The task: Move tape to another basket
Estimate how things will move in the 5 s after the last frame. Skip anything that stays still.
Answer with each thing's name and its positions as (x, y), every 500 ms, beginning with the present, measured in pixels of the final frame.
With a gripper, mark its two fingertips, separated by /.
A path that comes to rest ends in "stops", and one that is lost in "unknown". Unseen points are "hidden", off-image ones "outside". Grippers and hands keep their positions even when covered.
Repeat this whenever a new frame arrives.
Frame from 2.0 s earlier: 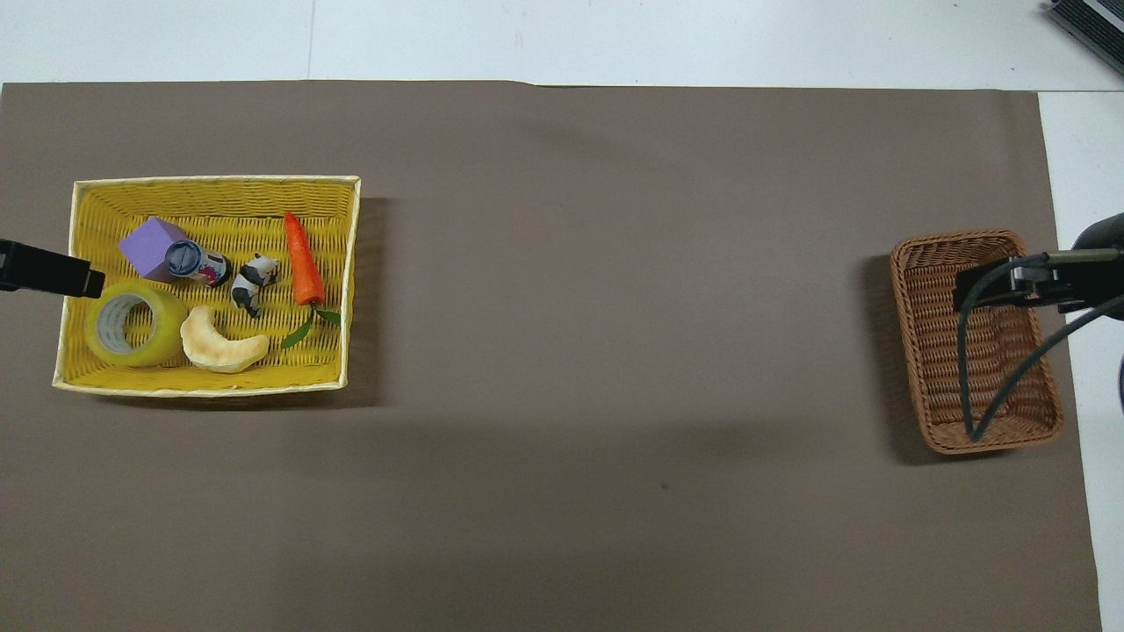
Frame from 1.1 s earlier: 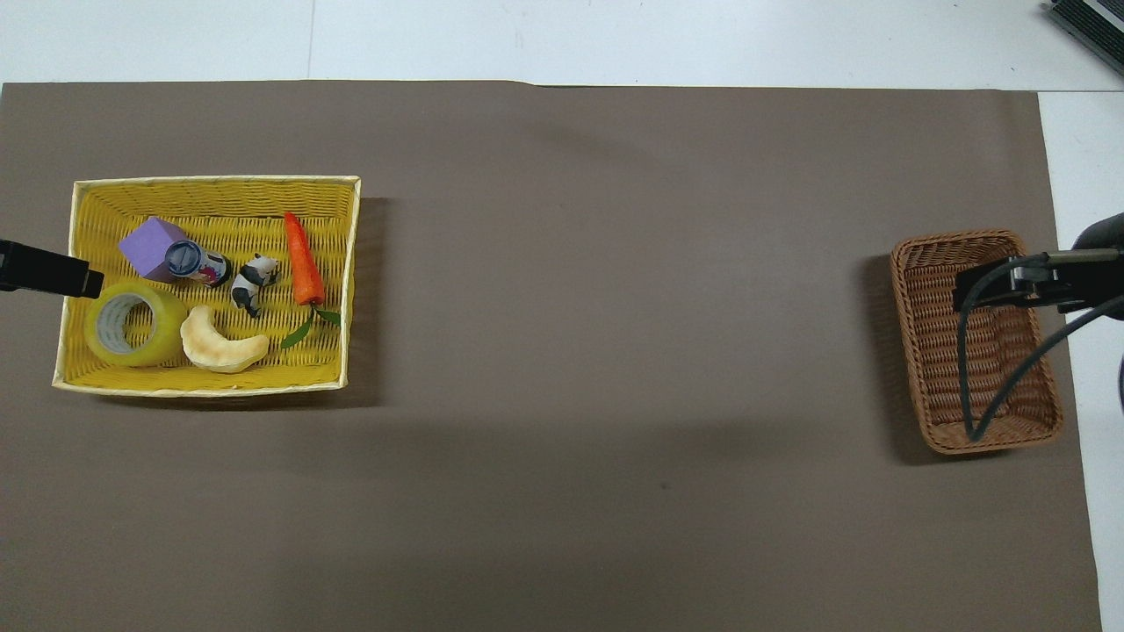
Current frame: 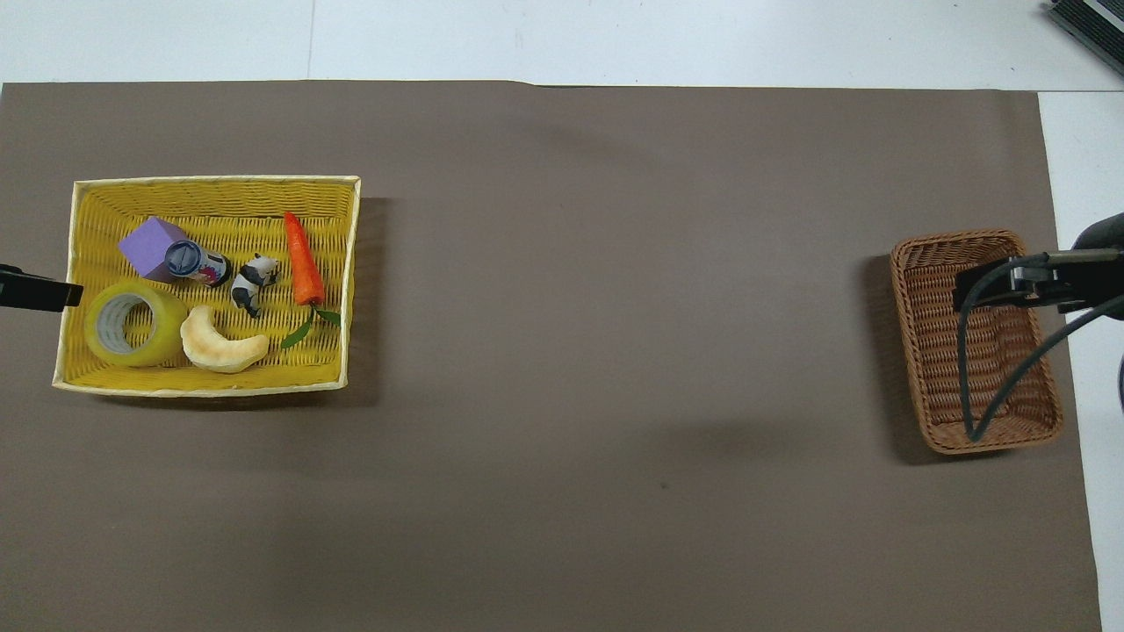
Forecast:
yellow tape roll: (135, 325) (135, 325) (135, 325) (135, 325) (136, 325) (141, 324) (141, 309) (227, 287) (369, 270) (473, 273) (553, 274)
robot's left gripper: (68, 292)/outside (100, 313)/(25, 293) (105, 320)/(38, 302) (123, 326)/(59, 308) (127, 330)/(67, 311) (116, 327)/(94, 320) (96, 298)/(81, 292) (181, 279)/(165, 275) (336, 266)/(321, 267) (442, 275)/(427, 278) (526, 284)/(511, 289)
robot's right gripper: (1060, 301)/(962, 299) (1060, 301)/(962, 299) (1060, 301)/(962, 299) (1054, 301)/(956, 299) (1066, 303)/(968, 298) (1050, 298)/(954, 292) (958, 295)/(882, 287) (883, 304)/(825, 300) (779, 291)/(734, 286) (679, 275)/(628, 270) (633, 255)/(579, 246)

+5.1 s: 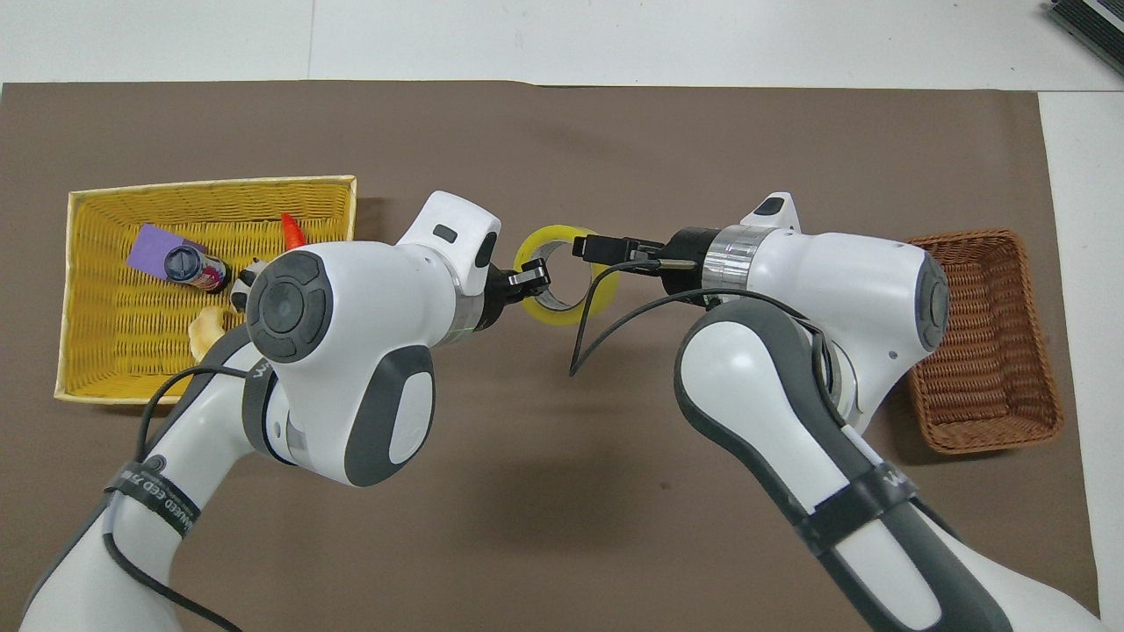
yellow tape roll: (565, 274) (574, 270) (576, 267) (566, 289) (597, 300) (690, 298) (809, 307) (930, 326) (1017, 345) (1058, 369) (1038, 378)
robot's left gripper: (534, 282)/(519, 288) (544, 278)/(530, 285) (547, 274)/(532, 282) (570, 248)/(511, 280) (454, 229)/(387, 245) (320, 235)/(246, 225) (171, 240)/(78, 221) (107, 248)/(8, 232) stops
robot's right gripper: (633, 255)/(579, 247) (619, 252)/(584, 243) (621, 249)/(587, 240) (607, 264)/(577, 257) (639, 281)/(609, 276) (732, 278)/(702, 272) (845, 283)/(813, 278) (957, 295)/(917, 293) (1075, 318)/(1031, 311) (1111, 347)/(1068, 341) (1094, 355)/(1053, 351)

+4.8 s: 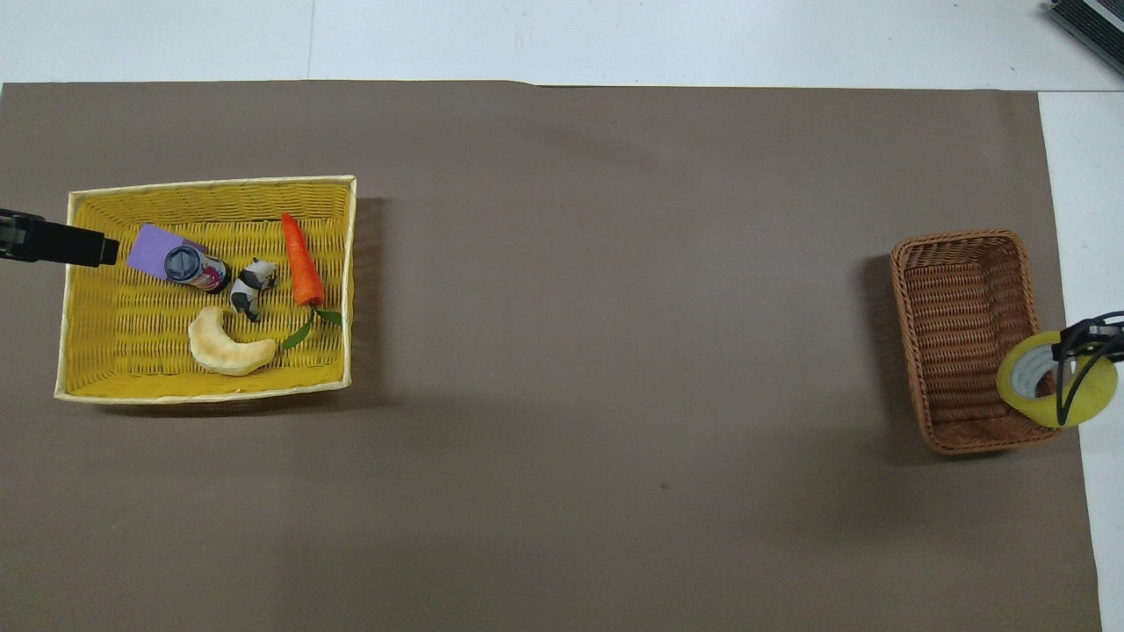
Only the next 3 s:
yellow tape roll: (1057, 379) (1014, 376) (1001, 370) stops
robot's right gripper: (1103, 355)/(1061, 351) (1061, 350)/(1018, 349) (1077, 323)/(1006, 323) (1030, 294)/(955, 290) (978, 278)/(901, 270) (991, 263)/(909, 255) (1068, 278)/(973, 272)

